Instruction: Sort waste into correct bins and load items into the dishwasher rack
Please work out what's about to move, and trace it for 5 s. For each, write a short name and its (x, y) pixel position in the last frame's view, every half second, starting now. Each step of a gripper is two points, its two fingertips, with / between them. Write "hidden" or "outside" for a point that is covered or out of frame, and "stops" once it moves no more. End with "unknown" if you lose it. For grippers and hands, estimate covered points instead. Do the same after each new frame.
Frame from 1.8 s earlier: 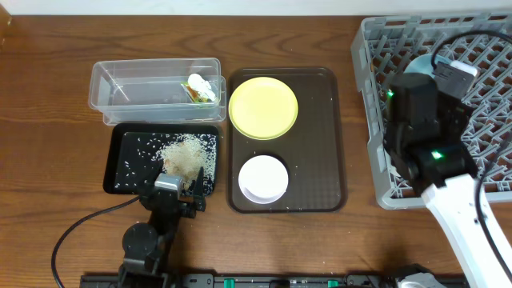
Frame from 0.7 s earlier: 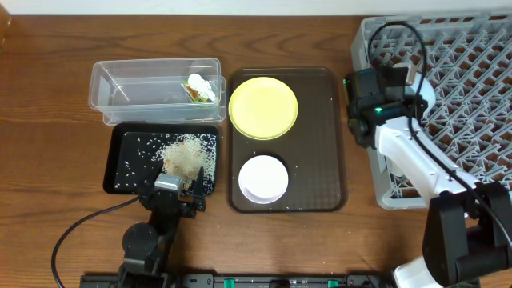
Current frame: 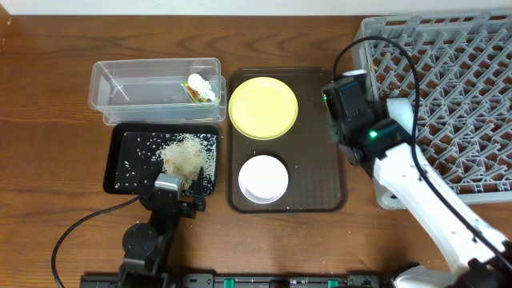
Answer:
pale pink bowl: (263, 179) (263, 179) (265, 181) (305, 145) (428, 105) (484, 100) (450, 106) (424, 118) (420, 121) stops
yellow plate: (263, 108) (263, 108) (263, 108) (263, 108) (263, 108) (263, 108) (263, 108) (263, 108) (263, 108) (264, 109) (337, 93)
robot's right gripper: (339, 113)/(360, 110) (280, 173)/(293, 169) (286, 175)/(295, 173) (316, 165)/(316, 165) (477, 99)/(477, 99) (498, 102)/(498, 102) (452, 103)/(454, 102) (406, 105)/(431, 103) (301, 116)/(320, 117) (290, 123)/(299, 125) (320, 118)/(320, 118)

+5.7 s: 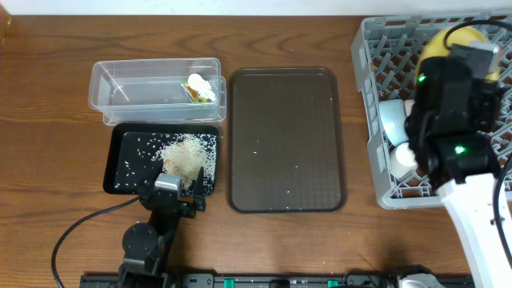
yellow plate: (458, 65) (469, 85) (468, 99) (464, 102) stops
robot's right gripper: (499, 83)/(499, 83) outside (460, 80)/(477, 74) (414, 62)/(457, 50) (303, 136)/(350, 112) (305, 157)/(349, 132) (374, 146)/(427, 131) (367, 172)/(412, 162) (360, 169)/(403, 160) stops

